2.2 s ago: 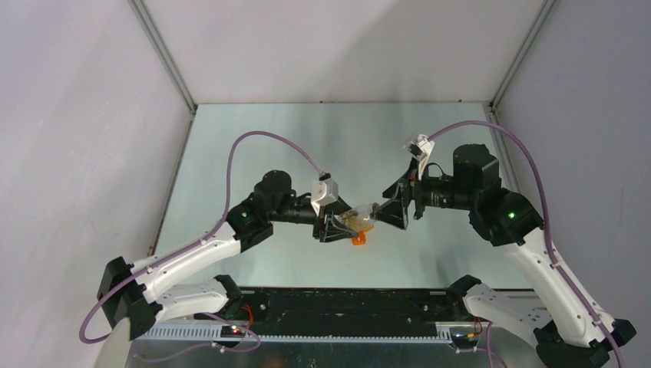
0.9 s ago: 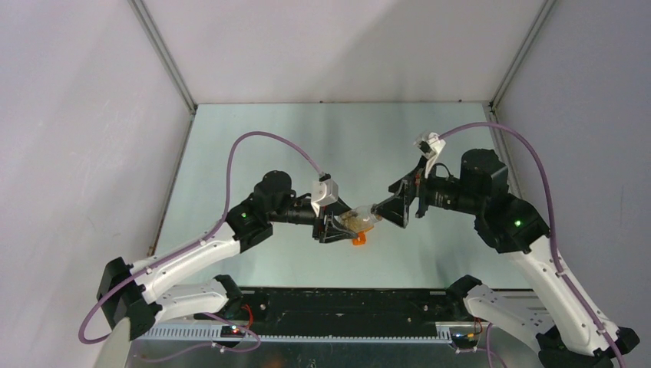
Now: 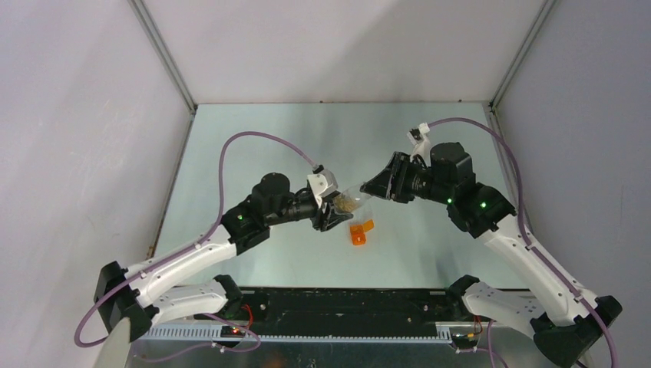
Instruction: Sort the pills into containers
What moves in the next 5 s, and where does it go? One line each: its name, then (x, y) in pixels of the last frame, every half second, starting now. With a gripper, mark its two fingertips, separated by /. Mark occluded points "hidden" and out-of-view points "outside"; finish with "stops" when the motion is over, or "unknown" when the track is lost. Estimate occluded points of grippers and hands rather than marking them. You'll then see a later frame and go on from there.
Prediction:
clear pill bottle: (351, 199) (348, 196) (356, 212) (357, 220) (352, 212) (353, 197) (355, 210) (354, 222) (353, 222) (352, 213) (353, 205)
robot's left gripper: (346, 198)/(352, 213) (341, 193)/(349, 208) (350, 211)/(353, 227) (353, 221)/(353, 238) (351, 213)/(353, 230) (346, 198)/(352, 213) (351, 210)/(353, 227) (352, 221)/(352, 238) (352, 221)/(352, 238) (347, 206)/(351, 222) (345, 202)/(350, 218)
robot's right gripper: (363, 187)/(371, 188) (358, 178)/(371, 177) (369, 219)/(377, 196) (369, 228)/(373, 207) (363, 207)/(367, 199) (365, 175)/(381, 176) (373, 212)/(383, 193) (371, 223)/(379, 204) (368, 221)/(371, 212) (366, 202)/(372, 199) (367, 195)/(384, 186)

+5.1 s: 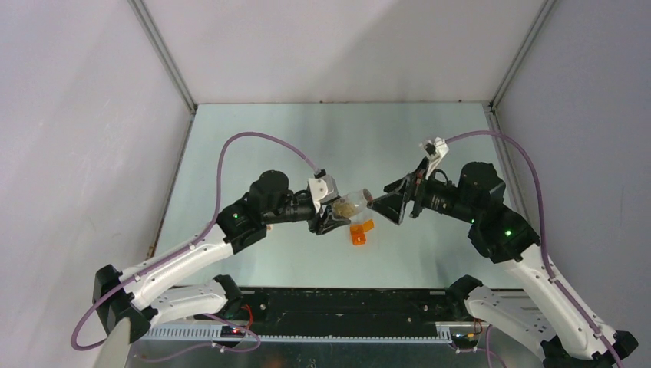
clear pill bottle: (353, 204) (352, 214) (350, 206) (372, 197) (397, 188) (418, 201) (422, 209) stops
robot's left gripper: (346, 204)/(351, 220) (350, 213)/(352, 230) (346, 207)/(350, 223) (346, 202)/(352, 218) (339, 186)/(353, 215) (311, 174)/(336, 193) (302, 170)/(330, 184) (295, 171)/(324, 182) (297, 180)/(324, 187) (306, 185)/(332, 192) (306, 184)/(332, 190)
robot's right gripper: (368, 202)/(383, 188) (364, 210)/(371, 198) (361, 198)/(368, 196) (347, 193)/(364, 196) (358, 186)/(370, 188) (417, 193)/(431, 198) (419, 201)/(434, 204) (408, 197)/(435, 204) (385, 203)/(406, 206) (366, 222)/(380, 222) (363, 225)/(372, 226)

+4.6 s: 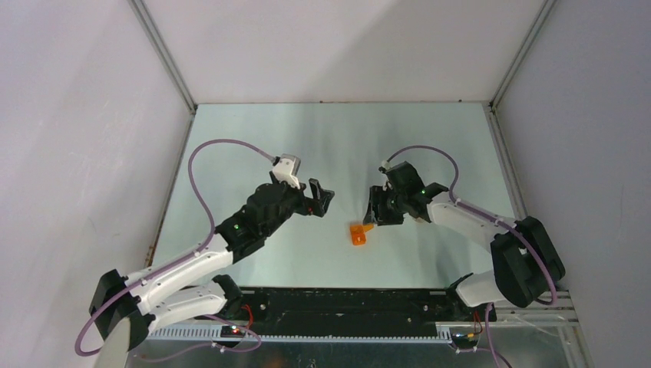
orange flip-lid pill box: (360, 233) (360, 233) (360, 233) (359, 232) (357, 225) (357, 208) (355, 197) (355, 193) stops
robot's left gripper: (306, 185)/(332, 191) (305, 183)/(331, 190) (304, 182)/(330, 188) (306, 183)/(331, 189) (310, 194)/(333, 199) (325, 203)/(342, 203) (347, 206)/(355, 204) (353, 202)/(356, 199) stops
robot's right gripper: (364, 222)/(377, 223) (364, 225)/(371, 226) (365, 224)/(368, 225) (365, 224)/(366, 224) (364, 217)/(365, 217) (368, 198)/(369, 198) (367, 189)/(368, 190) stops

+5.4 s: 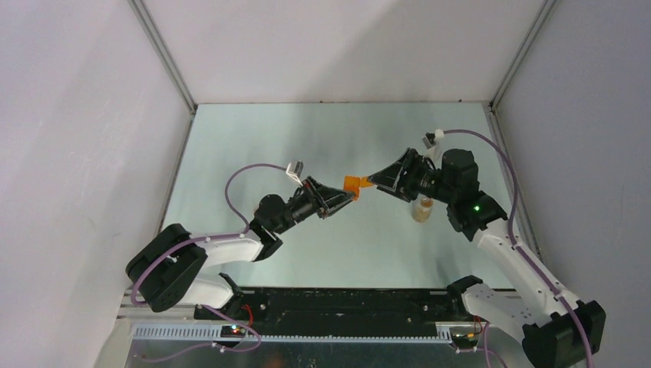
orange flip-lid pill box: (355, 186) (354, 183) (352, 183) (351, 184) (351, 184) (351, 187) (352, 193) (356, 212) (360, 222) (352, 225) (352, 224)
robot's left gripper: (354, 195)/(354, 192) (353, 191)/(353, 189) (353, 191)/(353, 189) (354, 192)/(354, 190) (355, 192)/(355, 191) (355, 192)/(356, 190) (354, 195)/(355, 194) (355, 222)/(358, 221) (356, 230)/(360, 230) (344, 224)/(364, 225) (310, 201)/(335, 204)
robot's right gripper: (369, 178)/(378, 185) (380, 177)/(383, 180) (360, 175)/(366, 180) (352, 174)/(357, 179) (345, 176)/(349, 179) (346, 176)/(348, 178) (349, 172)/(358, 179) (374, 171)/(386, 179) (376, 172)/(388, 181) (380, 175)/(392, 184) (402, 180)/(420, 191)

